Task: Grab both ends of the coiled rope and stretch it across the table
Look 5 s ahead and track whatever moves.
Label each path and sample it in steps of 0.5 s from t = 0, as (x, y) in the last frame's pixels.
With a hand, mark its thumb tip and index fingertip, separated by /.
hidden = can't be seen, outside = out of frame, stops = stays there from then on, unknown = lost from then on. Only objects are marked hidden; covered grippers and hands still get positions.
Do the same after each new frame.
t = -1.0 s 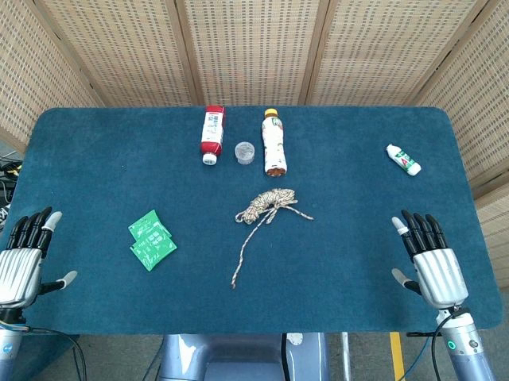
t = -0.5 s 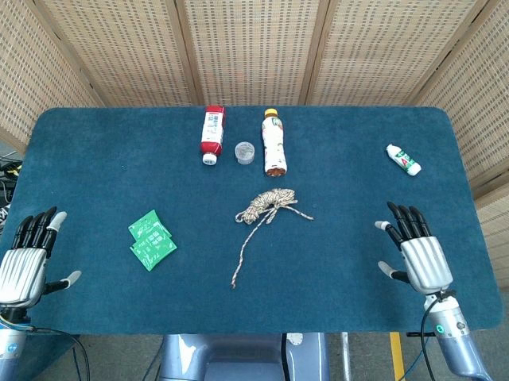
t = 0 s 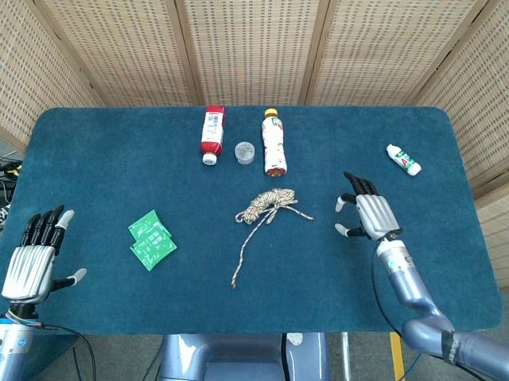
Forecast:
left hand: (84, 271)/(72, 212) (88, 269)/(78, 211) (90, 269)/(80, 211) (96, 269)/(90, 211) (119, 268)/(123, 217) (196, 268)/(218, 248) (234, 276)/(248, 268) (237, 283)/(251, 277) (239, 281)/(247, 279) stops
right hand: (336, 225)/(337, 210) (309, 221)/(309, 210) (306, 222)/(306, 214) (305, 220)/(305, 215) (305, 218)/(305, 214) (300, 218)/(300, 214) stops

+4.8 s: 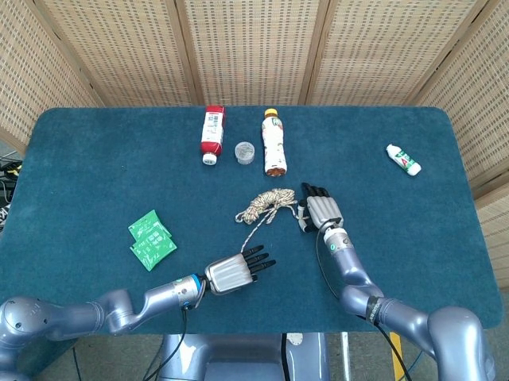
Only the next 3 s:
coiled beige rope: (265, 210) (265, 210) (265, 210) (264, 207) (256, 206) (253, 207) (254, 214)
left hand: (241, 279)/(244, 278) (241, 279)/(244, 277) (240, 277)/(244, 276) (205, 249)/(209, 246) (150, 217)/(153, 213) (117, 207)/(119, 203) (111, 218)/(120, 184)
right hand: (300, 221)/(300, 217) (300, 221)/(300, 217) (301, 221)/(301, 217) (307, 214)/(307, 210) (328, 211)/(328, 207) (352, 213)/(352, 208) (353, 222)/(354, 188)

